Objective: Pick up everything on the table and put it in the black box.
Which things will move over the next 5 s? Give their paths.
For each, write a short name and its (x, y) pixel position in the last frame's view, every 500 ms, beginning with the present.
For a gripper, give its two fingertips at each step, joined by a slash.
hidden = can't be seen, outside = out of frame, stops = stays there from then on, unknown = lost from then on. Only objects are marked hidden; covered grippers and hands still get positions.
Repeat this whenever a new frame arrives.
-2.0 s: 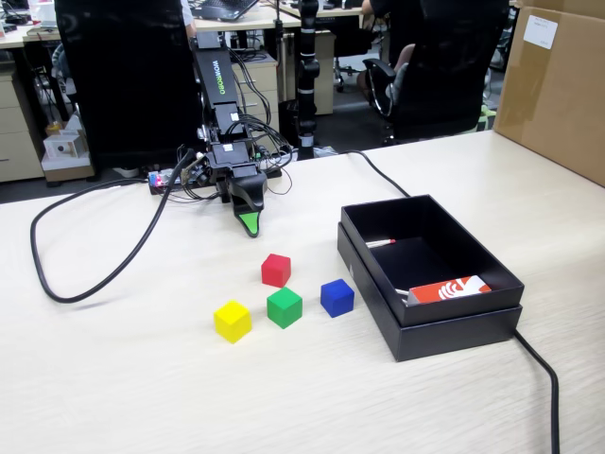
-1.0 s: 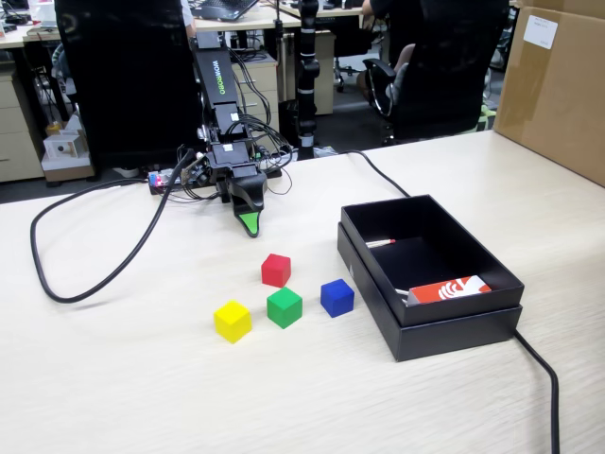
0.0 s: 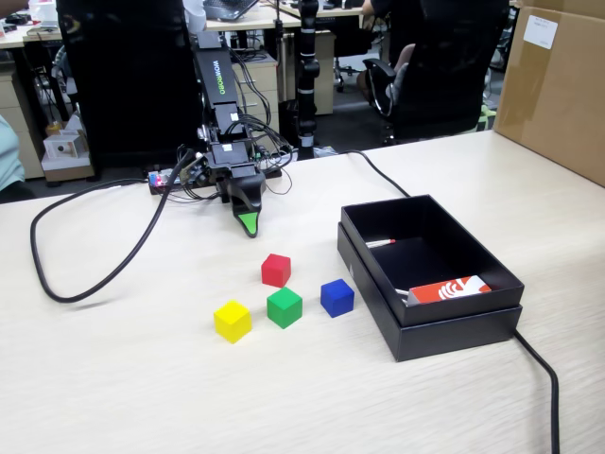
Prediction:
red cube: (276, 270) (276, 270) (276, 270) (276, 269) (275, 265) (328, 211) (375, 212) (381, 247) (380, 254) stops
yellow cube: (233, 322) (233, 322) (233, 322) (233, 322) (233, 322) (233, 322) (233, 322) (233, 322) (233, 322) (262, 292) (310, 242)
black robot gripper: (252, 236)/(256, 211) (263, 241)/(268, 232) (274, 245)/(280, 254) (279, 251)/(284, 269) (273, 260)/(276, 276) (319, 215)/(330, 225) (364, 217)/(380, 226) (370, 217)/(389, 223) (284, 235)/(293, 247) (254, 243)/(259, 257) (297, 219)/(308, 227)

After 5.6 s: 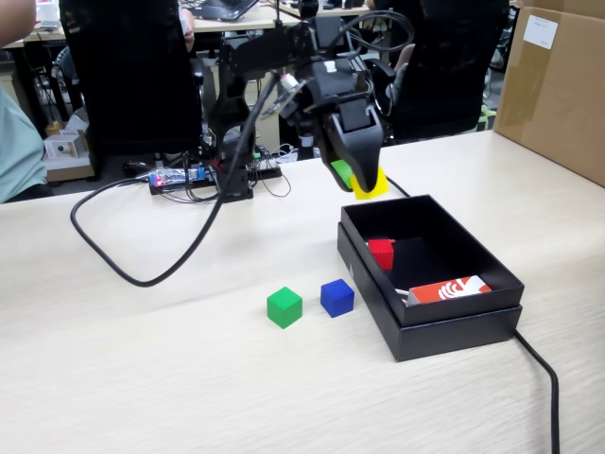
yellow cube: (369, 182) (375, 202) (382, 222) (386, 235) (386, 235) (386, 235) (386, 235) hidden (407, 239) stops
green cube: (285, 307) (285, 307) (285, 307) (285, 307) (284, 299) (323, 243) (386, 201) (390, 252) (391, 271) stops
black robot gripper: (349, 191)/(368, 192) (326, 210)/(344, 214) (302, 228)/(320, 236) (286, 265)/(301, 281) (280, 298)/(289, 318) (316, 247)/(328, 258) (375, 208)/(398, 216) (381, 254)/(399, 265) (372, 252)/(391, 255) (344, 219)/(370, 219) (316, 278)/(340, 302)

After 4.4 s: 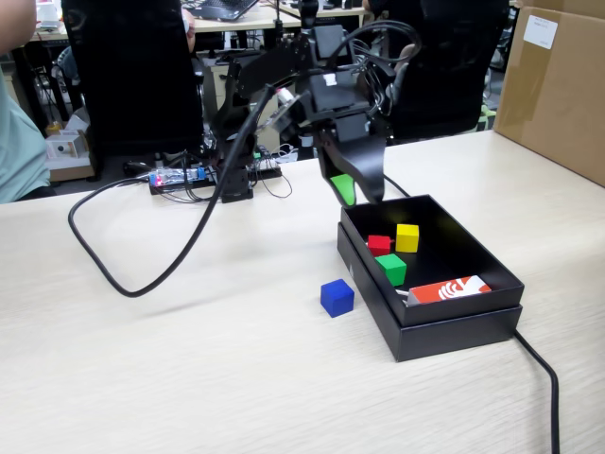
blue cube: (337, 298) (337, 298) (337, 298) (343, 227) (356, 205) (374, 229) (385, 243) stops
black robot gripper: (350, 207)/(376, 202) (321, 266)/(346, 285) (326, 294)/(343, 315) (331, 231)/(350, 244) (344, 209)/(367, 219) (363, 227)/(392, 239) (338, 221)/(363, 225) (247, 180)/(255, 157) (242, 219)/(247, 207) (246, 238)/(250, 211) (246, 238)/(251, 211)

